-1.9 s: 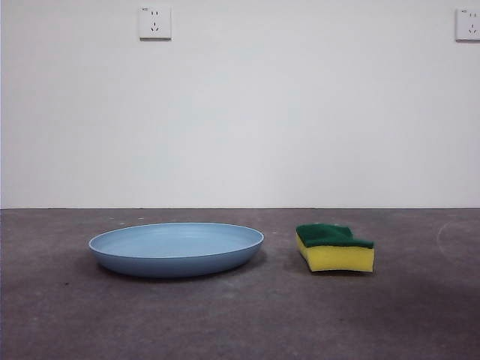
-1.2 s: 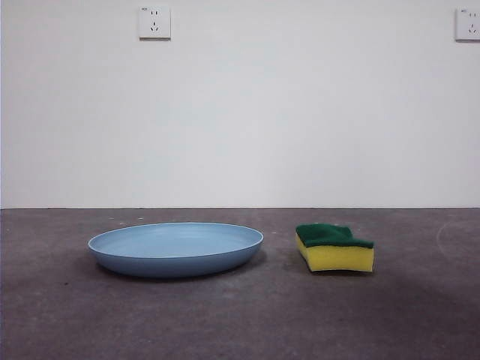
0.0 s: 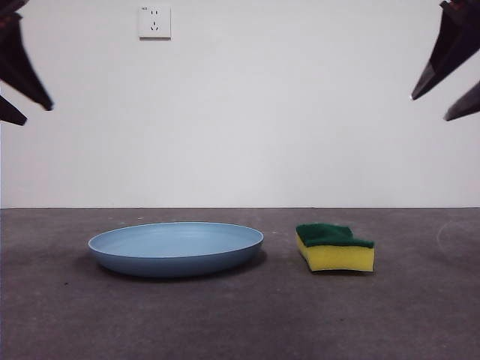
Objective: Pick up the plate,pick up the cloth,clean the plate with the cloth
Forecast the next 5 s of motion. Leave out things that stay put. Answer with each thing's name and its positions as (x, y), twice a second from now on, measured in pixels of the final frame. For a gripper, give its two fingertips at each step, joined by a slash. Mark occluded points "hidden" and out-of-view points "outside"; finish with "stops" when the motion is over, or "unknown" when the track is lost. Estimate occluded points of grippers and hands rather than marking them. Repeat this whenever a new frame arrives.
blue plate: (176, 249) (176, 249) (177, 248) (185, 217) (133, 118) (124, 103) (156, 140) (242, 124) (248, 131) (255, 124) (258, 123)
green and yellow sponge: (335, 247) (335, 247) (335, 247) (335, 247) (335, 247) (327, 250) (316, 126) (273, 100) (308, 127) (256, 112) (302, 122)
left gripper: (25, 122)/(51, 108) (89, 187)/(131, 166) (96, 249)/(137, 240) (121, 195)/(129, 195) (69, 93)/(76, 91) (60, 76)/(67, 75) (91, 114)/(98, 112) (168, 106)/(175, 104) (172, 110)/(179, 107) (179, 106)/(185, 103) (182, 103)/(188, 100)
right gripper: (413, 98)/(445, 119) (406, 95)/(457, 128) (406, 97)/(458, 130) (374, 80)/(425, 109) (324, 208)/(363, 214) (318, 242)/(343, 242) (316, 119)/(328, 119) (271, 93)/(281, 94) (305, 122)/(315, 120) (252, 106)/(262, 106) (294, 118)/(304, 117)

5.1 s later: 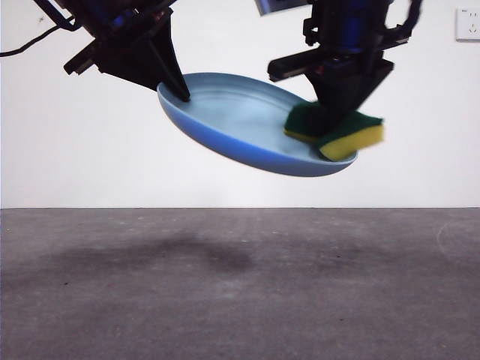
blue plate: (257, 124) (199, 196) (178, 248) stops
green and yellow sponge: (334, 130) (260, 61) (310, 64) (324, 160) (324, 242) (310, 236) stops
left gripper: (181, 103)/(187, 100) (138, 156)/(145, 155) (109, 247)/(118, 247) (110, 98)/(171, 88) (92, 24)/(154, 5) (78, 30)/(141, 17) (82, 28)/(117, 25) outside outside (9, 12)/(18, 12) (13, 28)/(21, 25)
right gripper: (324, 128)/(335, 126) (260, 55)/(270, 57) (308, 60)/(318, 60) (323, 154)/(333, 154) (320, 229)/(345, 229) (298, 187)/(363, 188) (335, 70)/(363, 74) outside outside outside outside

